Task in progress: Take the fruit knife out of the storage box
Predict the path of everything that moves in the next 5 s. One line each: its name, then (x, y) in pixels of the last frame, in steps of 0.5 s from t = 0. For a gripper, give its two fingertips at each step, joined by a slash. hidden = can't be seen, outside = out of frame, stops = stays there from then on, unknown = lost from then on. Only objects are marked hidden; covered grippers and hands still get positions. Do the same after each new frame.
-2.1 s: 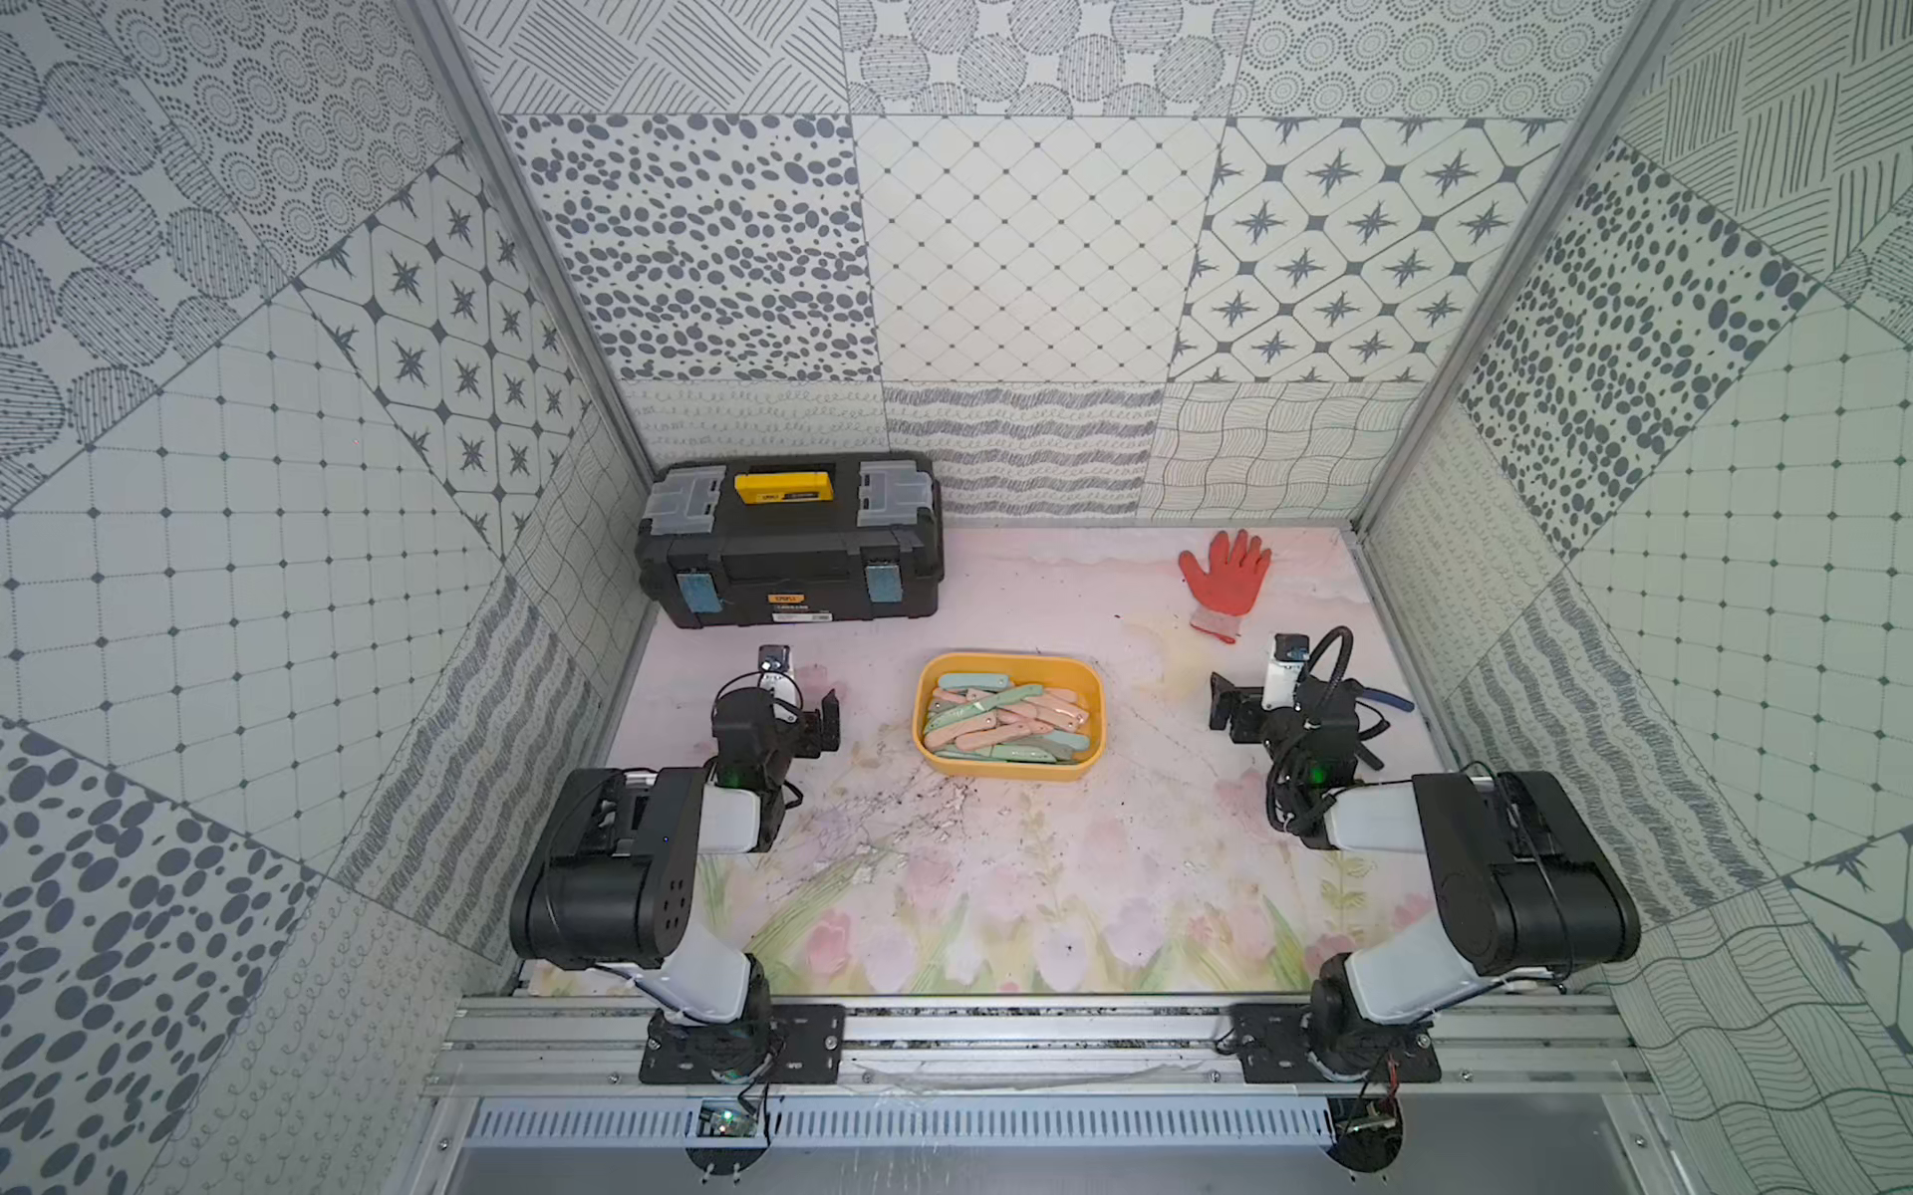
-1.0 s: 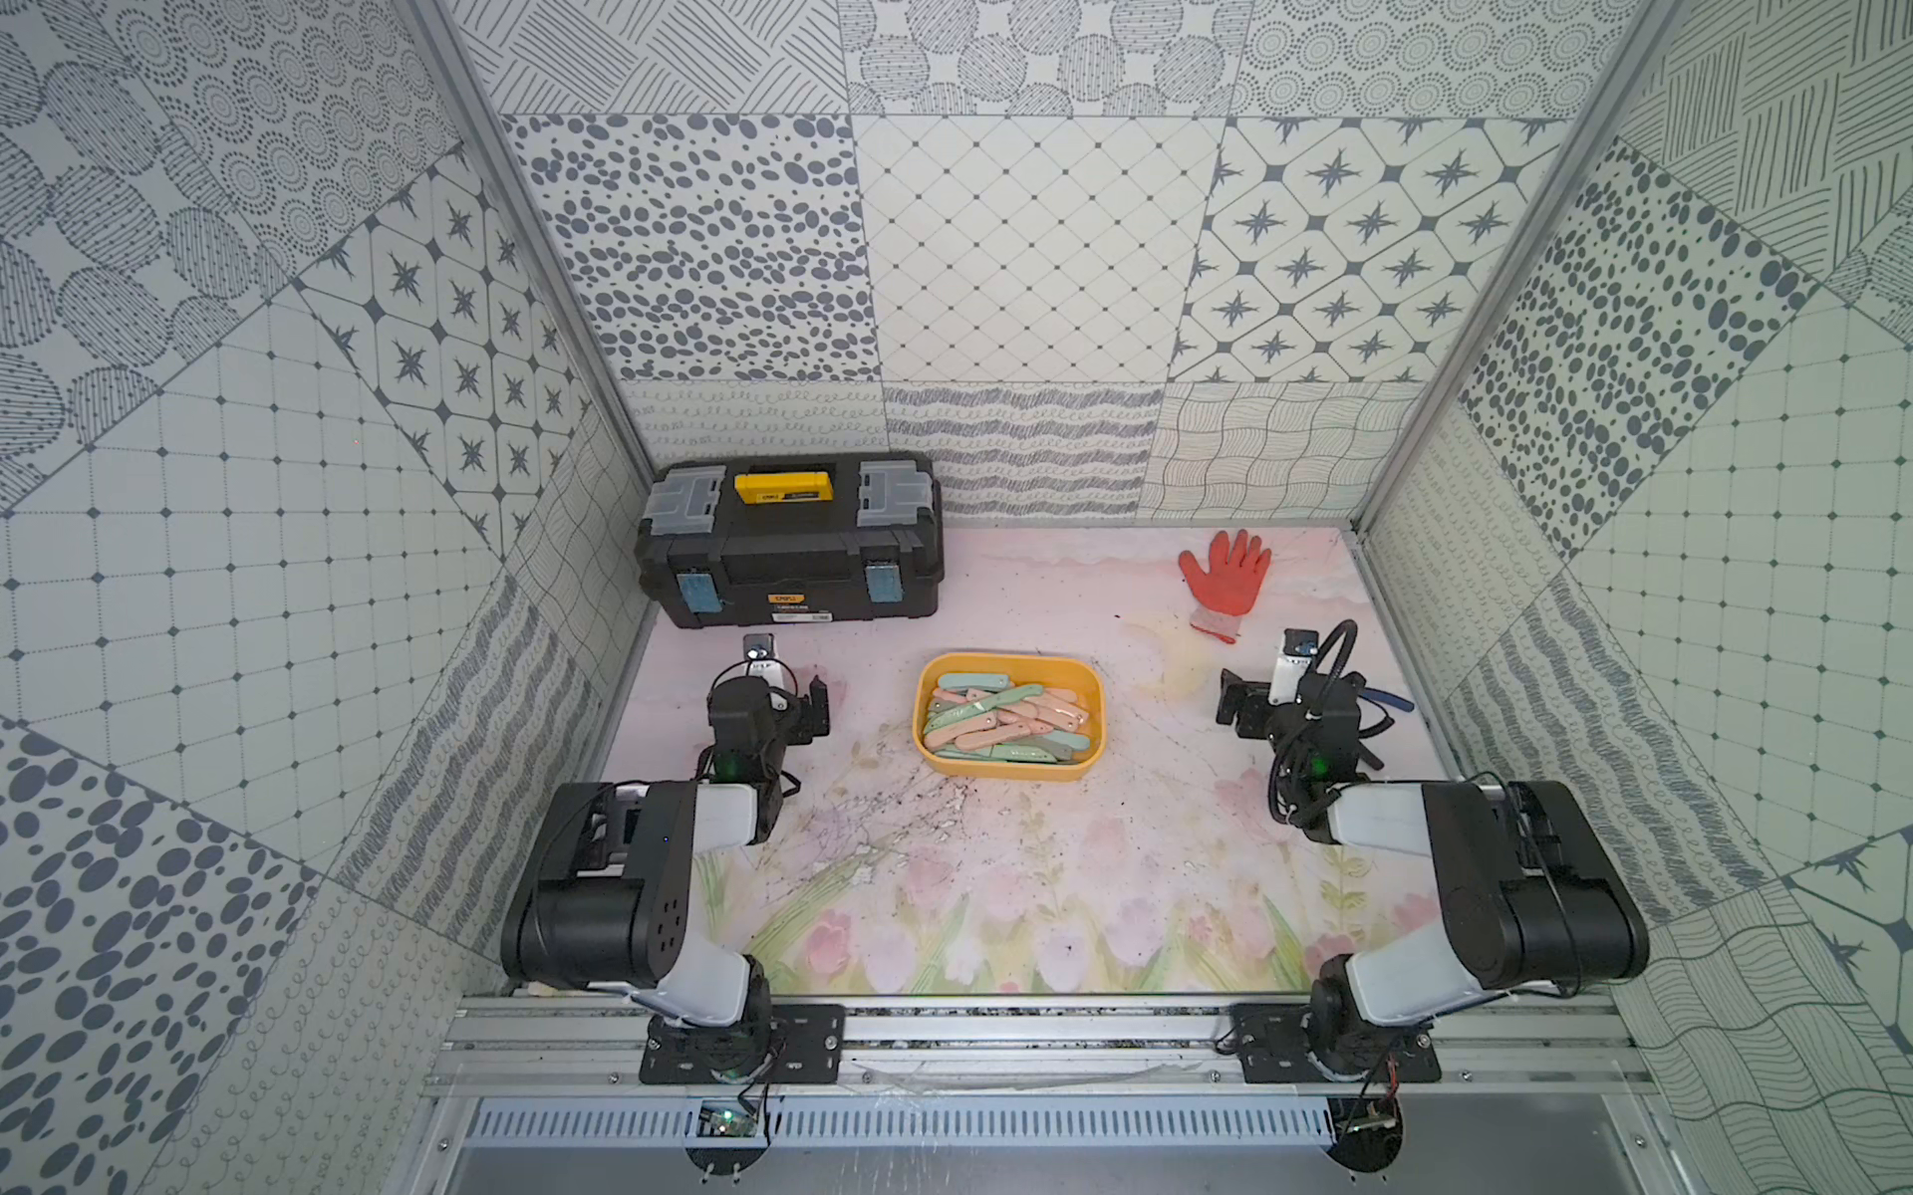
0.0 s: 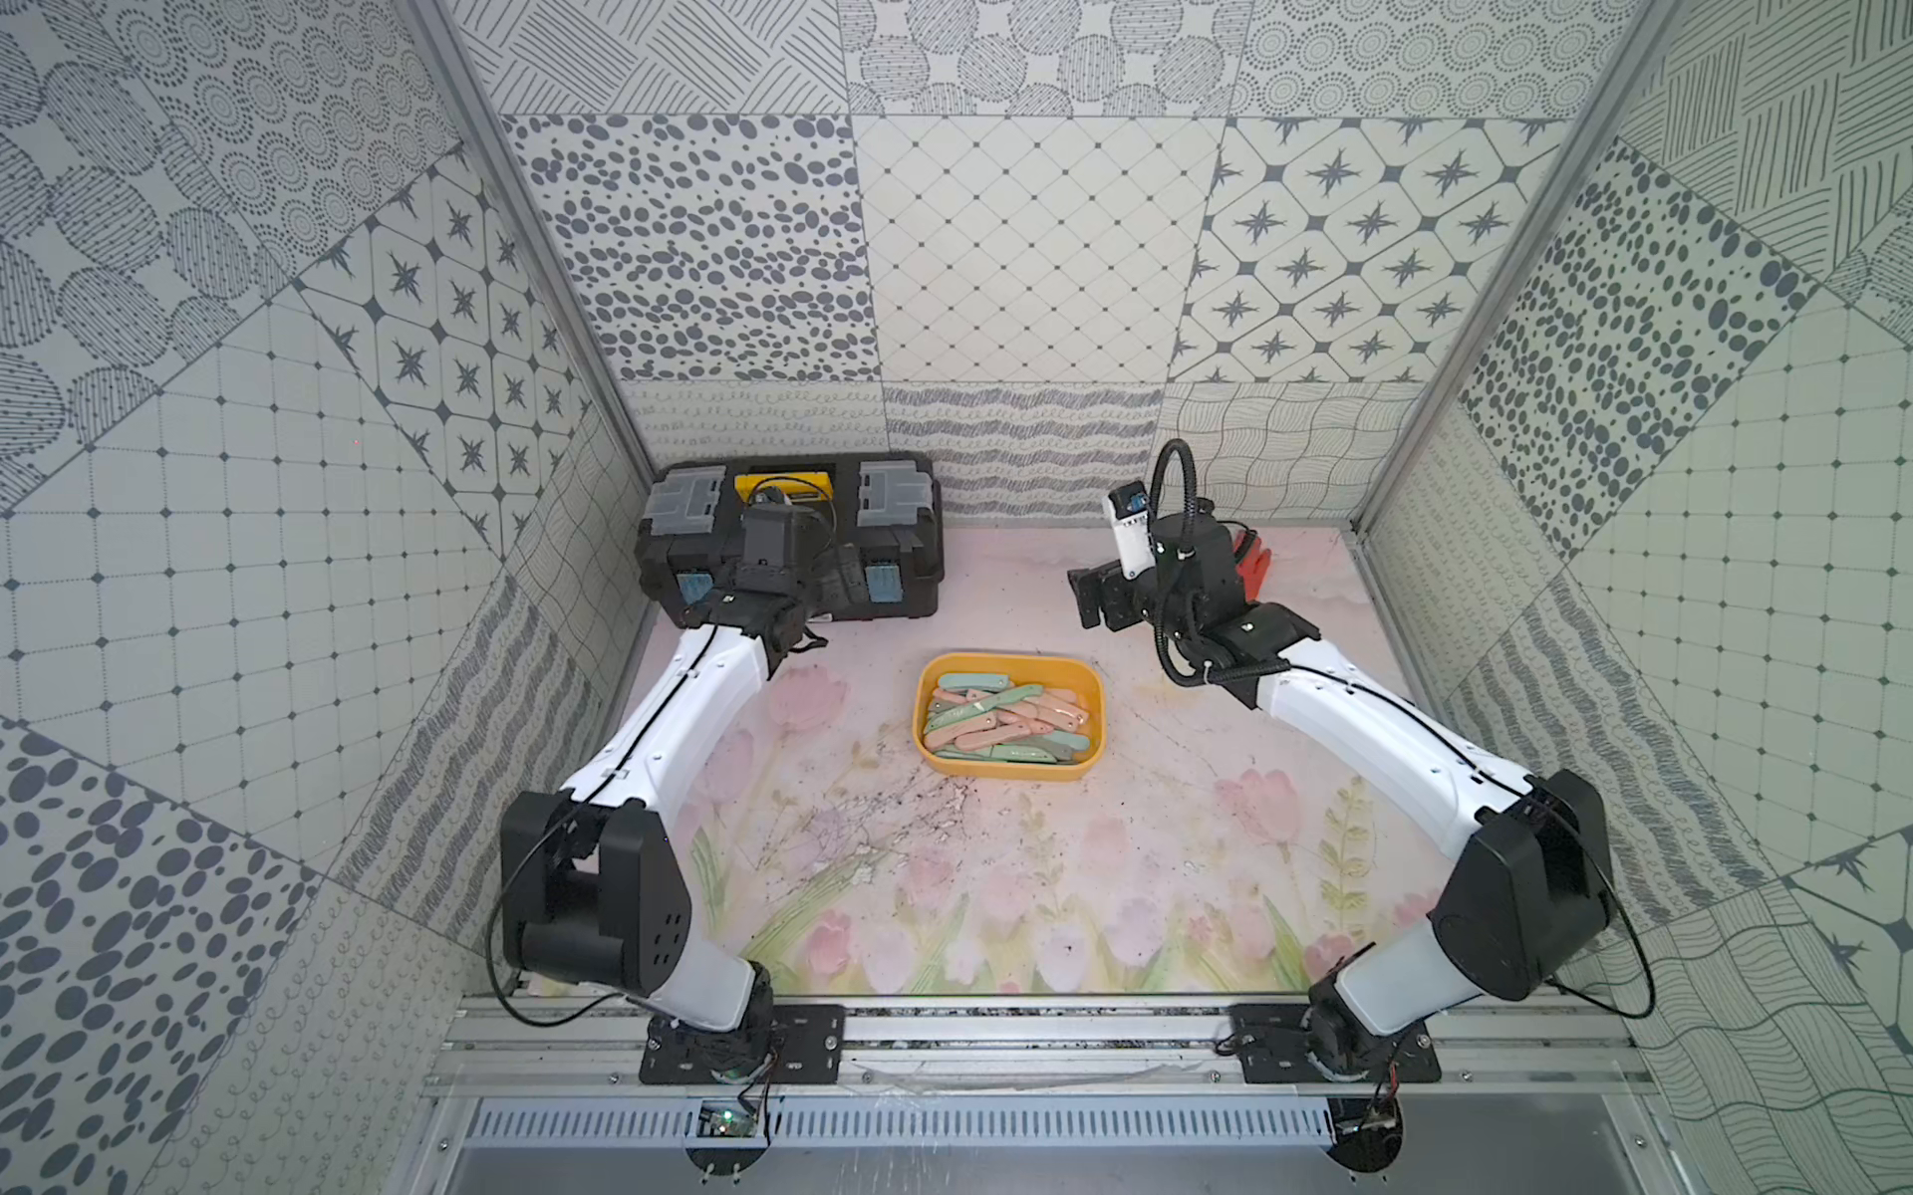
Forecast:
long green fruit knife: (986, 705) (986, 705) (988, 705) (989, 705) (989, 705) (990, 705) (992, 702) (1003, 701) (1036, 694) (1121, 753) (1135, 802)
robot's left gripper: (775, 577)/(847, 558) (868, 673)/(932, 659) (879, 707)/(941, 690) (873, 715)/(936, 698) (865, 718)/(928, 702) stops
robot's right gripper: (1074, 573)/(1143, 548) (1004, 639)/(1052, 598) (968, 696)/(987, 662) (983, 710)/(995, 685) (992, 723)/(1004, 697) (997, 717)/(1004, 701) (1004, 715)/(1008, 707) (1010, 719)/(1014, 711) (1034, 691)/(1042, 686) (1117, 764)/(1128, 763) (1146, 854)/(1158, 856)

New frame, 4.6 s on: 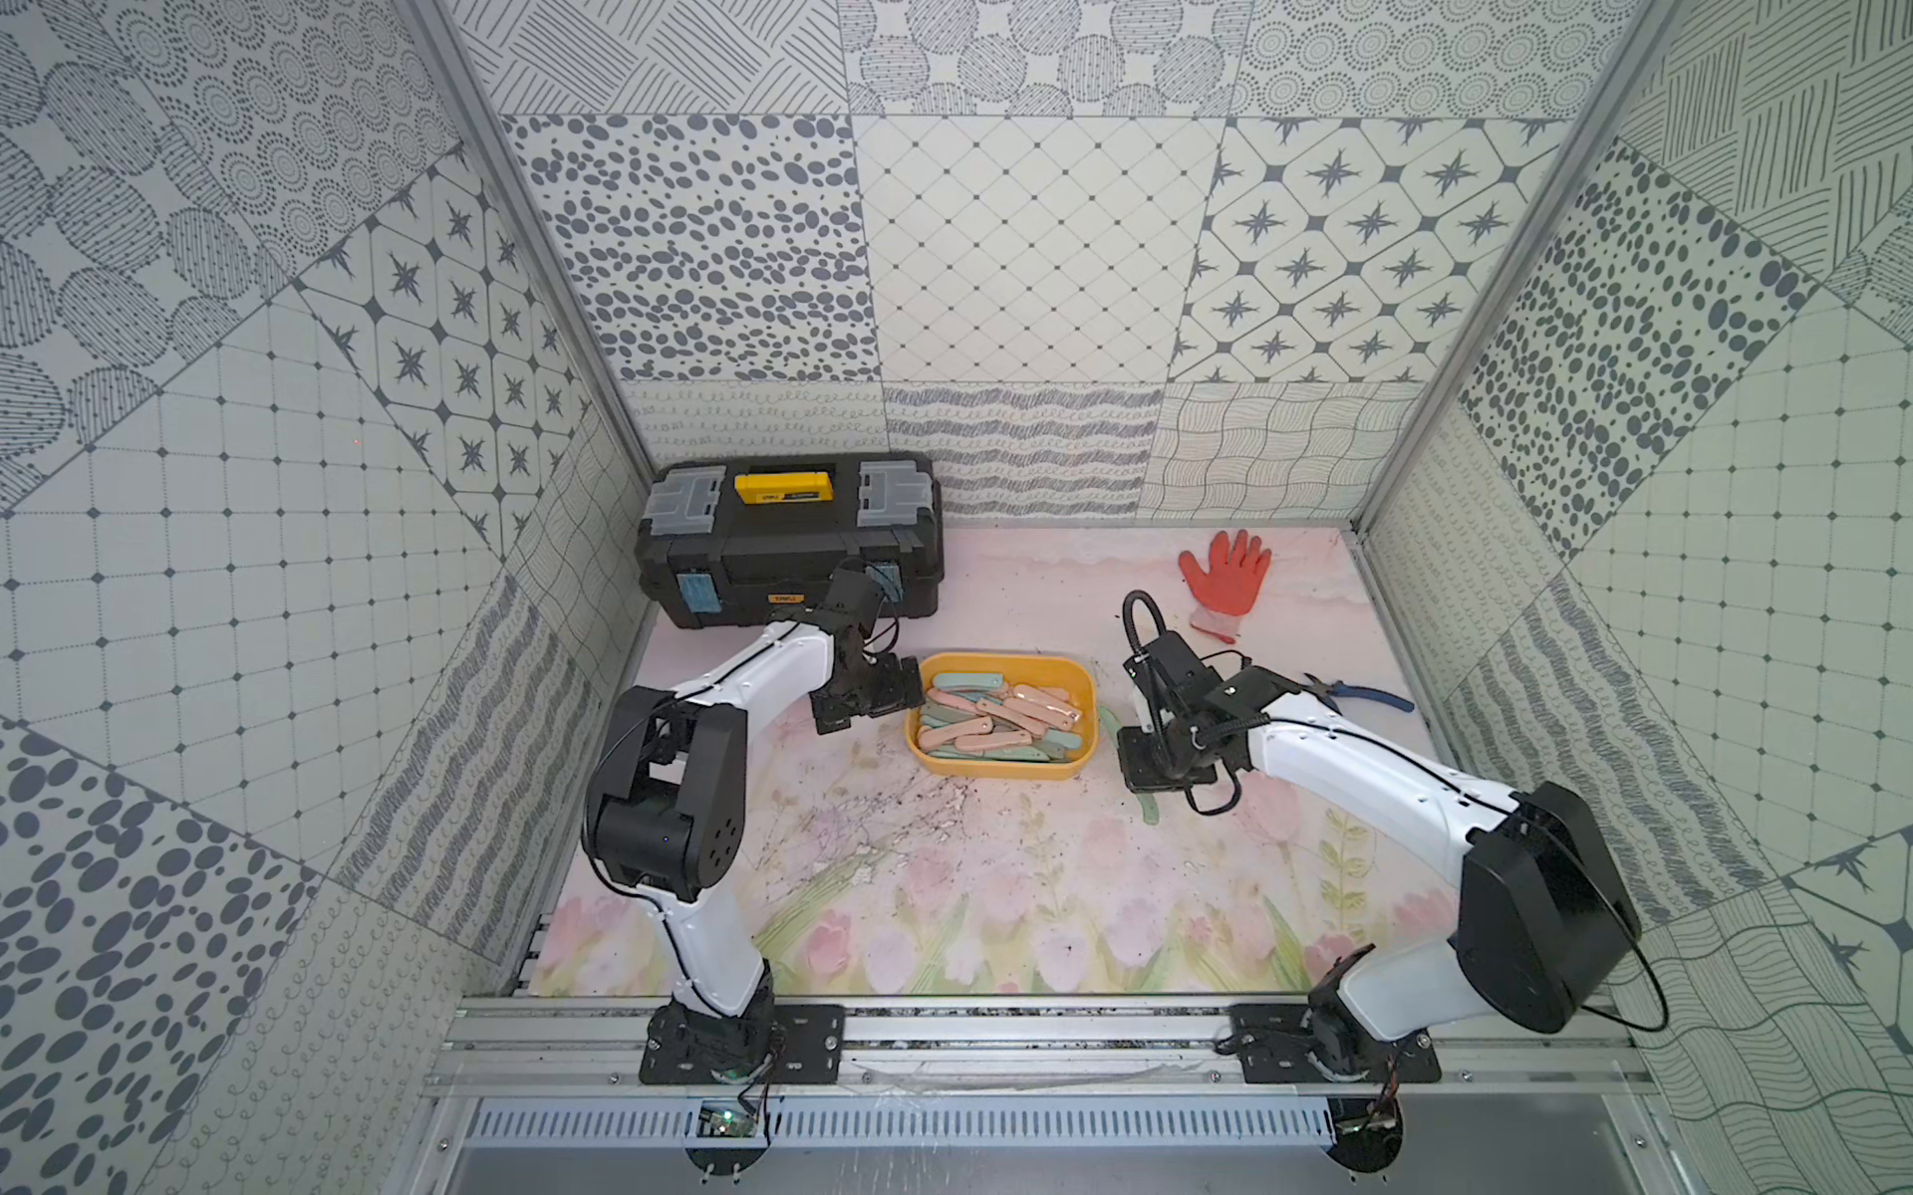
long green fruit knife: (1133, 765) (1136, 808) (1139, 852) stops
robot's right gripper: (1126, 776)/(1137, 775) (1147, 859)/(1159, 861) (1129, 867)/(1151, 871) (1126, 786)/(1169, 789) (1023, 688)/(1058, 665) (994, 688)/(1016, 664) (1000, 713)/(1020, 689) (1000, 728)/(1019, 705) (997, 734)/(1014, 713) stops

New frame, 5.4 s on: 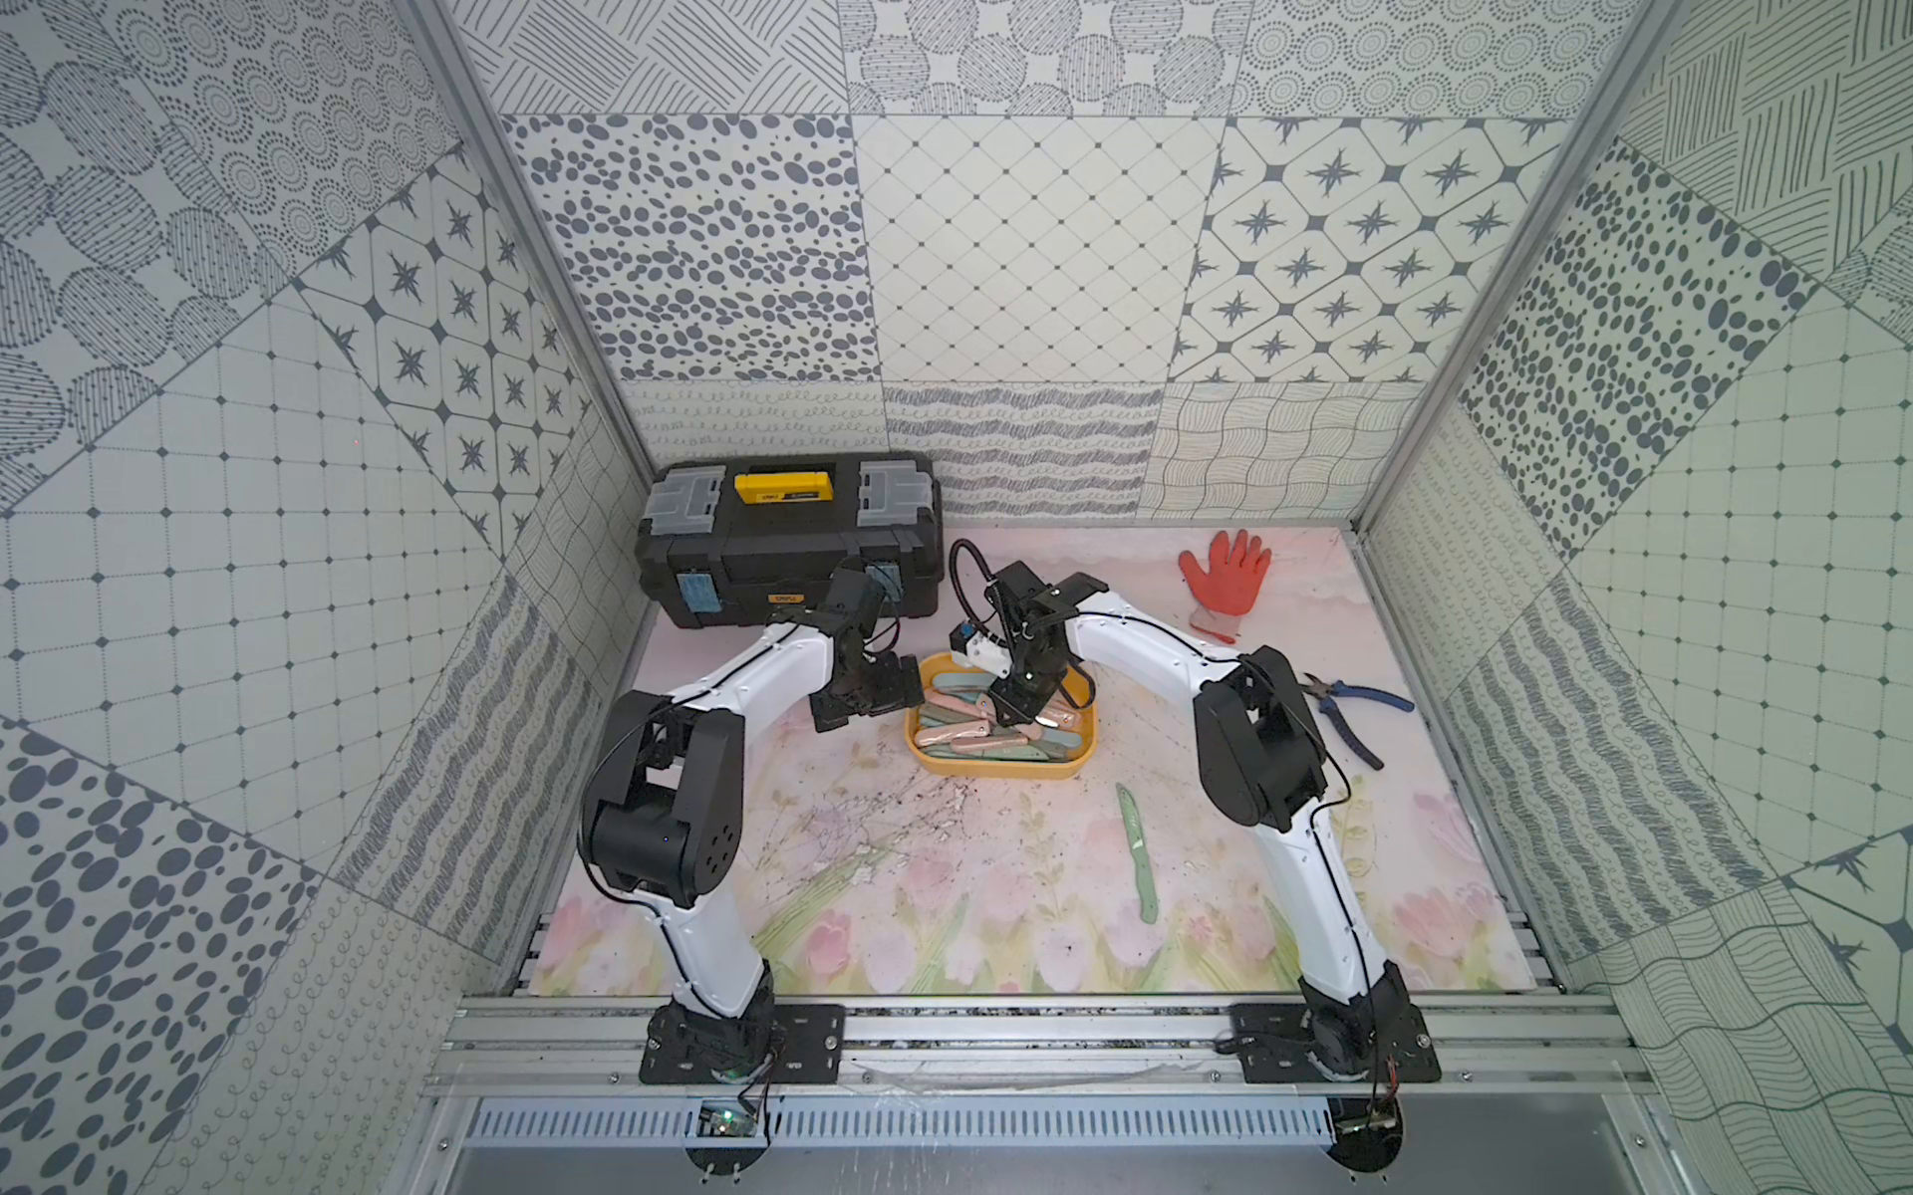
pink folding fruit knife: (1010, 720) (1006, 708) (1008, 683) (1045, 692) (1087, 759) (1102, 813) (1100, 857) stops
robot's right gripper: (1001, 724)/(1008, 716) (998, 718)/(1005, 710) (999, 681)/(1007, 674) (1033, 685)/(1043, 680) (1074, 751)/(1085, 748) (1096, 838)/(1107, 837) (1090, 865)/(1102, 865) (1087, 864)/(1100, 864) (1083, 861)/(1102, 862) (1086, 845)/(1120, 844) (1077, 735)/(1110, 729)

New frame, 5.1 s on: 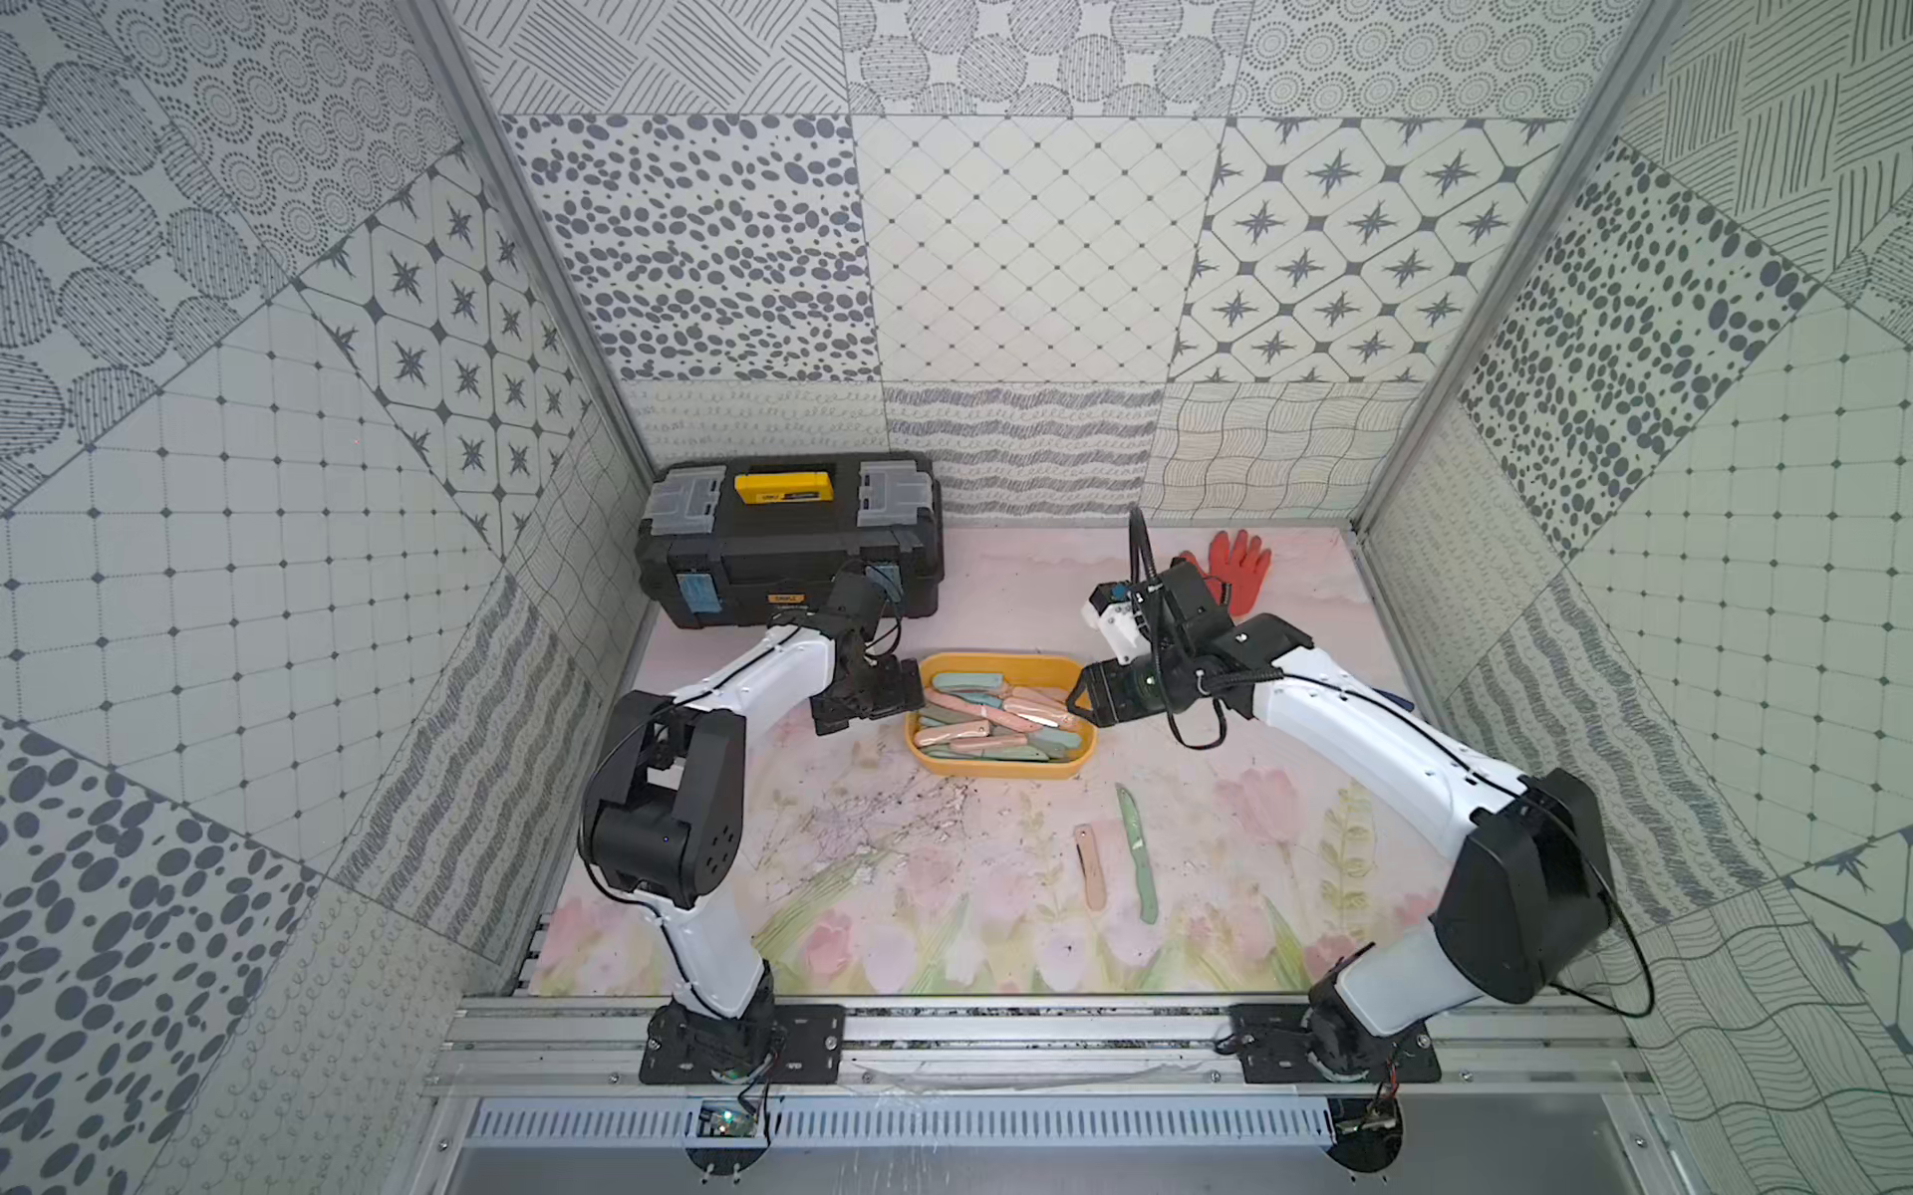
robot's right gripper: (1069, 710)/(1102, 702) (1021, 682)/(1045, 667) (1000, 713)/(1019, 693) (1002, 725)/(1019, 703) (998, 733)/(1014, 711) (995, 736)/(1007, 718) (995, 729)/(999, 723) (1007, 727)/(1022, 707) (1030, 708)/(1045, 689) (1031, 717)/(1048, 696) (1034, 725)/(1051, 705)

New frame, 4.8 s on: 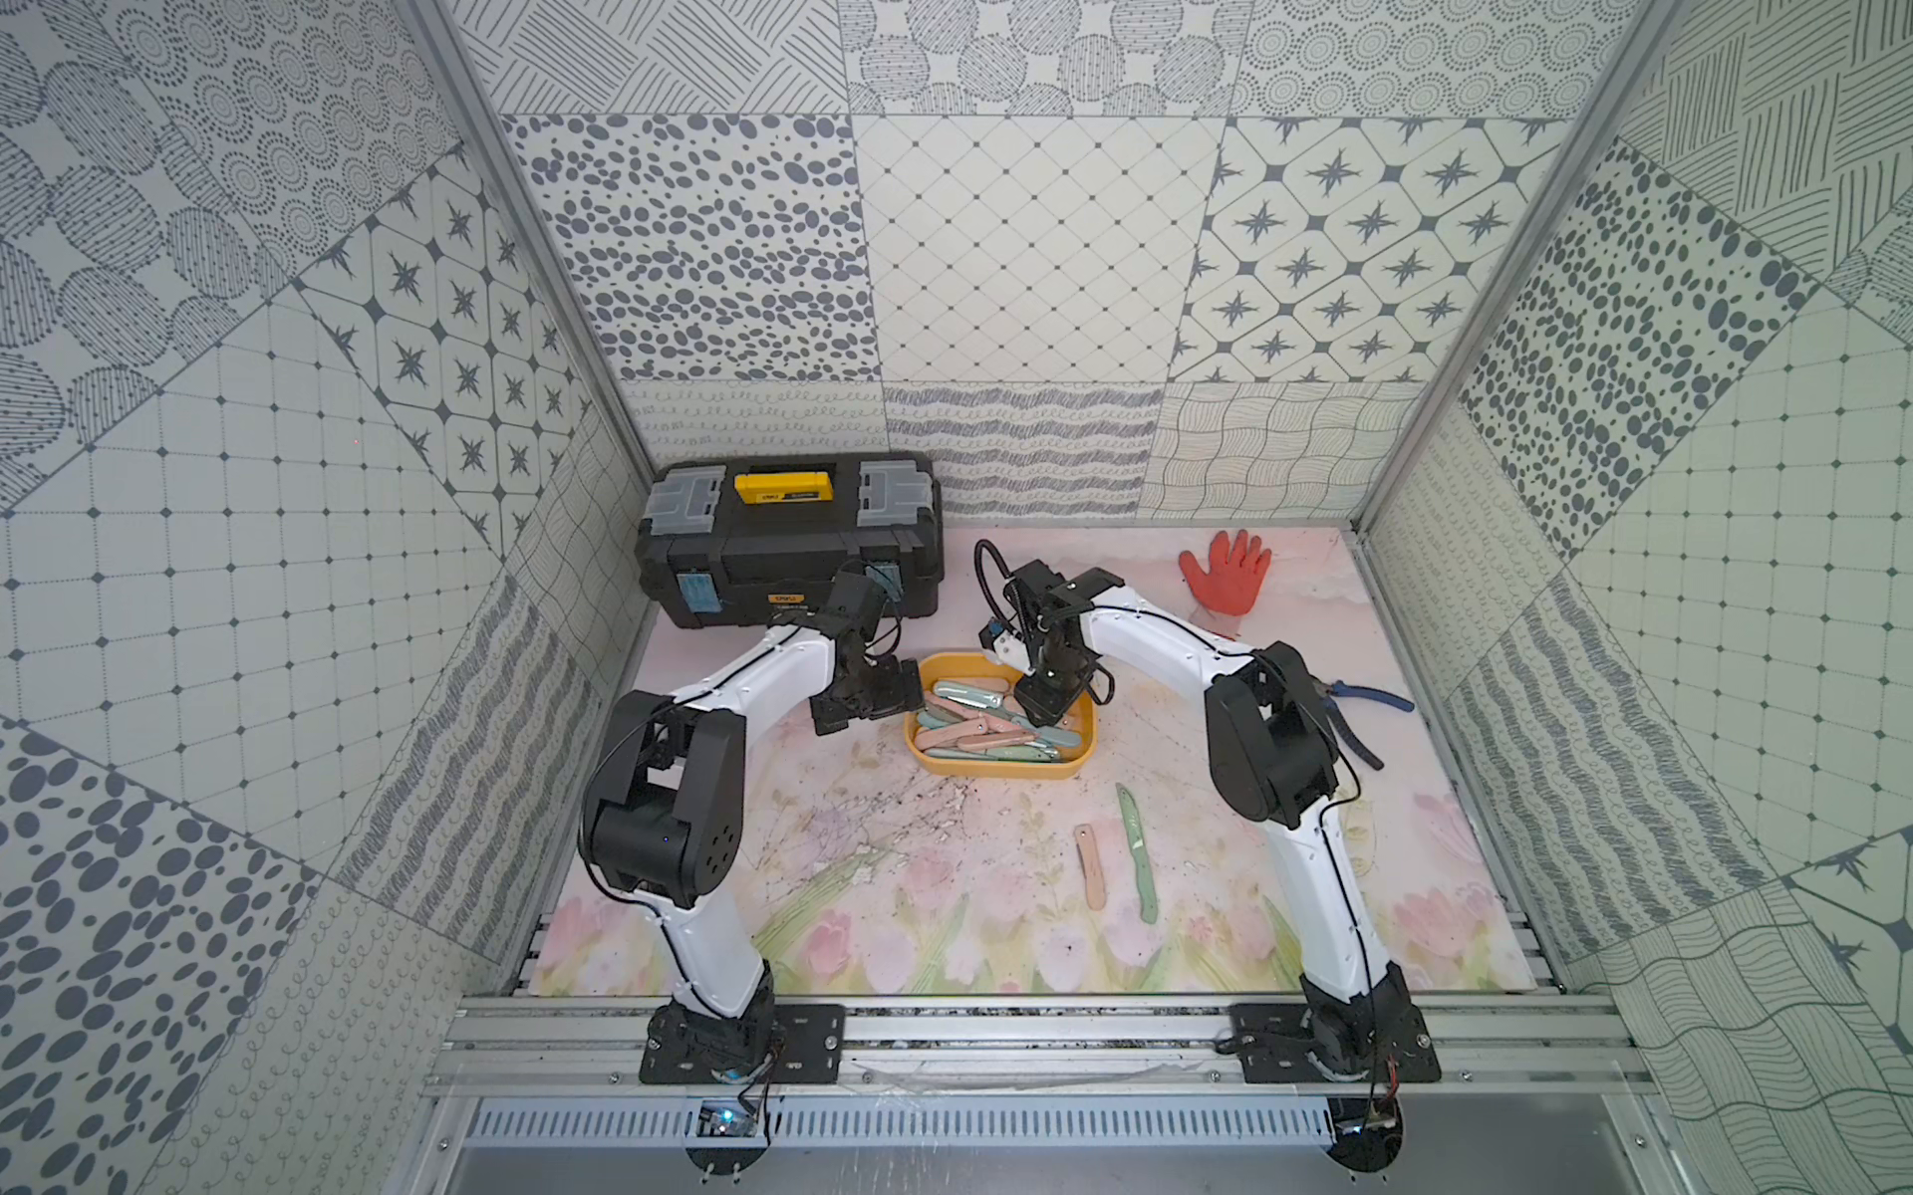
pink folding fruit knife: (1037, 708) (1031, 705) (1025, 705) (1022, 705) hidden hidden hidden (1004, 705) stops
robot's right gripper: (1033, 724)/(1051, 703) (1038, 720)/(1046, 711) (1035, 720)/(1042, 713) (1028, 709)/(1035, 702) (1007, 704)/(1014, 698) (996, 715)/(1006, 707) stops

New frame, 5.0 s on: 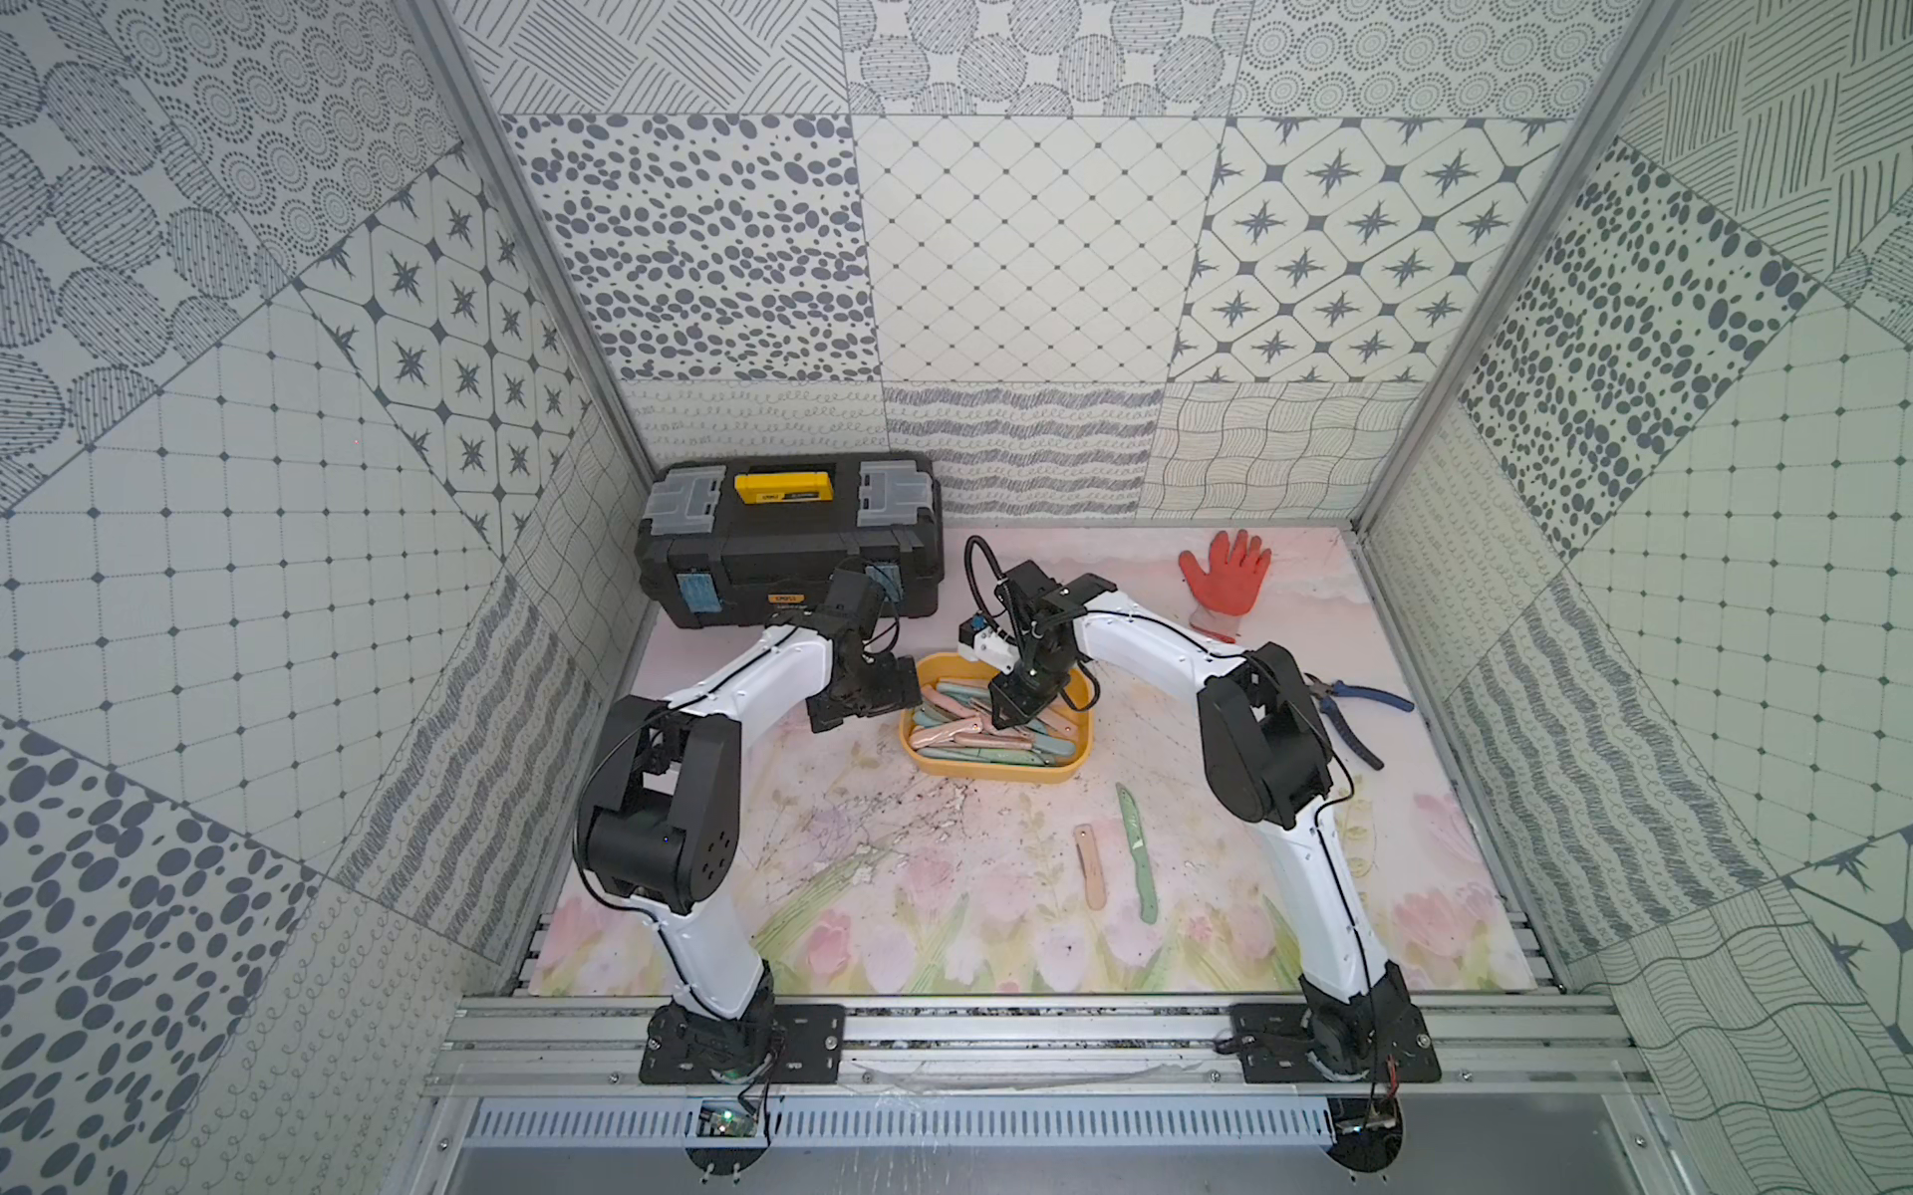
pink folding fruit knife: (995, 708) (995, 708) (995, 708) (995, 706) (994, 697) (993, 687) (1009, 684) (1060, 732) (1096, 795) (1109, 839) (1112, 860)
robot's right gripper: (995, 727)/(1003, 720) (997, 699)/(1008, 691) (996, 729)/(1012, 717) (996, 731)/(1016, 715) (1002, 725)/(1009, 720) (999, 718)/(1003, 715) (1007, 699)/(1011, 696) (1059, 744)/(1064, 743) (1099, 812)/(1104, 812) (1107, 853)/(1112, 854) (1107, 870)/(1117, 873)

